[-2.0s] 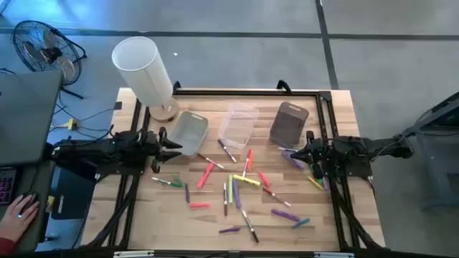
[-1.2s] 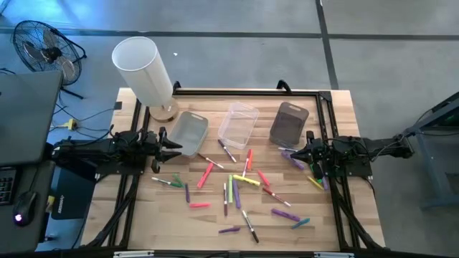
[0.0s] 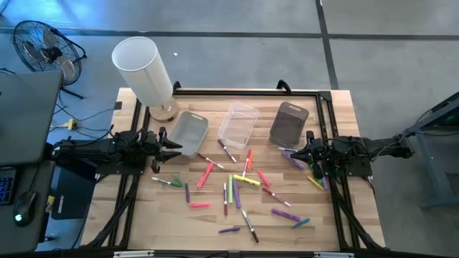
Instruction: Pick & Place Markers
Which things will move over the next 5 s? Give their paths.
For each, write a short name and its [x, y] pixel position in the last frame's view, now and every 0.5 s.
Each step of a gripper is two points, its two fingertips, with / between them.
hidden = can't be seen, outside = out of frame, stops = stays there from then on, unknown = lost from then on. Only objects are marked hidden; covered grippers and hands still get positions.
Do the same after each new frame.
robot's left gripper: [182, 148]/[181, 154] [182, 148]/[181, 154] [182, 148]/[181, 154] [182, 148]/[181, 154] [182, 148]/[181, 154] [182, 143]/[182, 149] [193, 141]/[194, 143] [204, 159]/[205, 161] [204, 173]/[207, 175] [202, 174]/[208, 177] [202, 176]/[208, 179]

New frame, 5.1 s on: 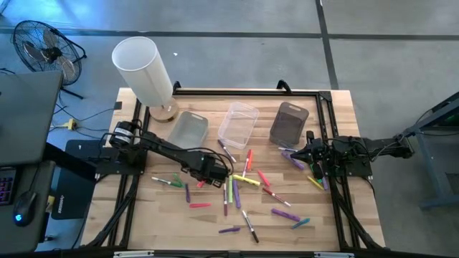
thick pink highlighter: [205, 176] [206, 175] [211, 155] [195, 137] [189, 134] [187, 136] [189, 140] stops
robot's left gripper: [203, 176]/[208, 179] [205, 178]/[207, 179] [208, 154]/[210, 156] [192, 134]/[194, 135] [186, 132]/[191, 135] [188, 128]/[194, 132] [212, 128]/[213, 130] [222, 152]/[222, 152] [225, 172]/[225, 172] [228, 175]/[228, 175] [222, 184]/[222, 184]
robot's right gripper: [290, 157]/[290, 157] [290, 157]/[290, 157] [290, 157]/[290, 157] [290, 157]/[290, 157] [290, 157]/[290, 157] [290, 157]/[290, 157] [290, 157]/[290, 157] [290, 157]/[290, 157] [290, 156]/[290, 156] [290, 155]/[290, 155] [287, 146]/[287, 146]

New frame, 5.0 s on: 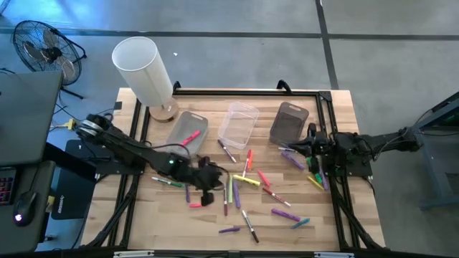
small pink marker: [264, 179] [264, 179] [264, 179] [264, 179] [264, 179] [263, 179] hidden [245, 124] [244, 127] stops
robot's left gripper: [222, 184]/[222, 184] [197, 170]/[197, 170] [188, 168]/[188, 168] [186, 171]/[186, 171] [184, 169]/[184, 169] [182, 158]/[182, 158] [182, 156]/[182, 156] [181, 151]/[181, 151] [182, 151]/[182, 151] [181, 145]/[182, 153] [184, 155]/[184, 164]
robot's right gripper: [287, 146]/[287, 146] [266, 151]/[266, 151] [264, 171]/[268, 168] [261, 178]/[265, 174] [261, 179]/[264, 176] [262, 177]/[263, 176] [253, 152]/[254, 152] [238, 123]/[239, 122] [240, 124]/[242, 122] [243, 128]/[245, 126] [258, 165]/[259, 163]

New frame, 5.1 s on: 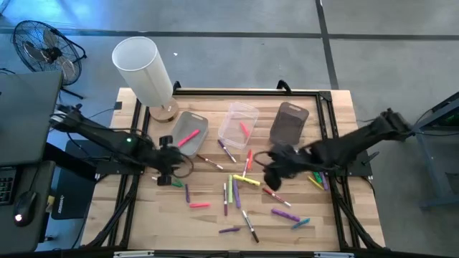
green and white marker: [167, 182] hidden hidden hidden hidden [200, 171] [226, 153] [237, 147] [240, 143] [247, 134] hidden
robot's left gripper: [180, 159]/[180, 168] [170, 175]/[169, 183] [167, 180]/[166, 187] [164, 182]/[163, 186] [168, 190]/[168, 190] [201, 171]/[201, 172] [229, 150]/[229, 151] [240, 148]/[240, 149] [240, 147]/[240, 149] [235, 132]/[237, 144] [206, 107]/[212, 118]
robot's right gripper: [264, 170]/[266, 169] [275, 177]/[275, 176] [274, 176]/[274, 176] [273, 176]/[273, 175] [272, 173]/[272, 172] [262, 162]/[263, 161] [250, 148]/[251, 144] [233, 146]/[235, 140] [234, 141]/[234, 140] [244, 128]/[245, 127] [282, 113]/[284, 112]

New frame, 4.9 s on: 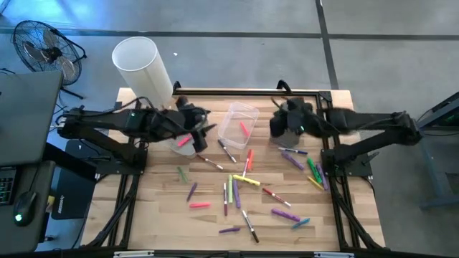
green and white marker: hidden [288, 119] [283, 129] hidden hidden [296, 129] stops
robot's left gripper: [210, 110]/[216, 121] [198, 103]/[204, 112] [190, 109]/[196, 118] [191, 121]/[195, 131] [199, 148]/[200, 156] [193, 168]/[198, 173] [191, 179]/[196, 183] [191, 188]/[196, 191] [190, 191]/[195, 194] [195, 188]/[196, 189] [209, 176]/[210, 177]
robot's right gripper: [276, 113]/[277, 112] [283, 114]/[285, 114] [282, 118]/[286, 117] [285, 119]/[287, 119] [277, 143]/[277, 143] [279, 173]/[279, 173] [278, 179]/[278, 179] stops

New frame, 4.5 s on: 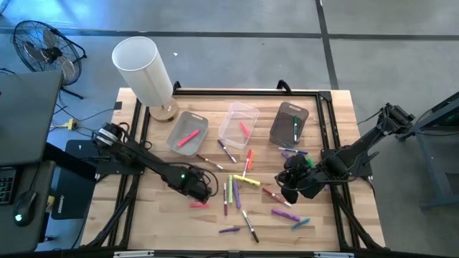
robot's left gripper: [195, 188]/[196, 189] [209, 176]/[210, 177] [232, 133]/[233, 134] [237, 127]/[239, 129] [237, 125]/[240, 128] [237, 155]/[237, 155] [223, 195]/[223, 195] [206, 194]/[206, 194] [192, 187]/[192, 187] [185, 189]/[185, 189] [184, 191]/[184, 191]
robot's right gripper: [275, 179]/[275, 179] [275, 179]/[275, 179] [273, 177]/[273, 177] [273, 164]/[273, 164] [272, 162]/[272, 162] [273, 169]/[273, 169] [273, 170]/[273, 170] [273, 175]/[273, 175] [270, 189]/[270, 189] [271, 200]/[273, 197] [275, 198]/[276, 197]

